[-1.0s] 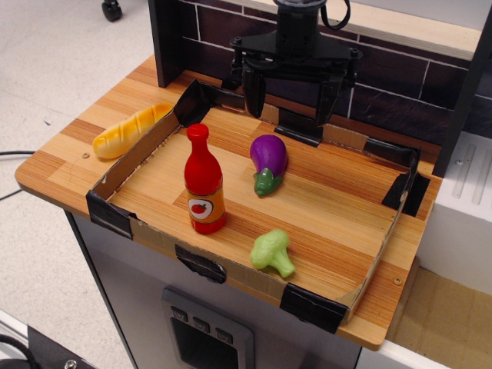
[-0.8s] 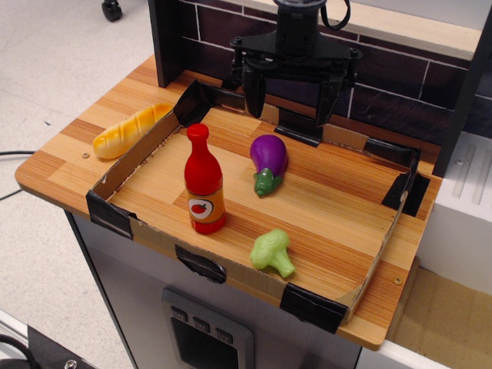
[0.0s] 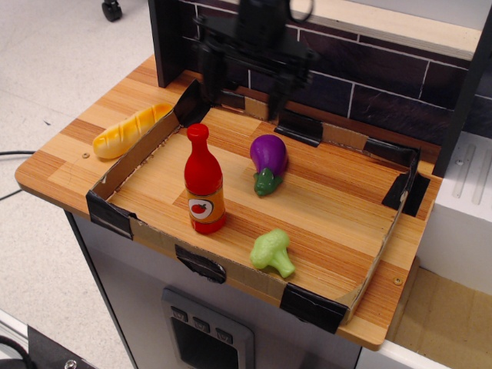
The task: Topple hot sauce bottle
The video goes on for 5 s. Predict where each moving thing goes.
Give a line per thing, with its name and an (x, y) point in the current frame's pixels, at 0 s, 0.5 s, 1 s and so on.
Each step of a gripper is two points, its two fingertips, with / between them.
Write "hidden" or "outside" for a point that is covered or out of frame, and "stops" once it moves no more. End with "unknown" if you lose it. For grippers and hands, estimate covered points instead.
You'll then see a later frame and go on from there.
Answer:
red hot sauce bottle: (204, 185) (204, 185) (204, 185) (198, 180) (192, 176) (186, 175) (180, 178) (181, 176) (175, 165) (170, 169) (162, 168)
black robot gripper: (211, 102)/(273, 119) (177, 107)/(236, 126) (167, 135)/(224, 155) (171, 134)/(216, 148) (176, 133)/(208, 141) (180, 132)/(208, 138) (184, 131)/(211, 137) (189, 134)/(214, 140) (186, 129)/(209, 135) (175, 126)/(208, 132) (160, 108)/(207, 115)

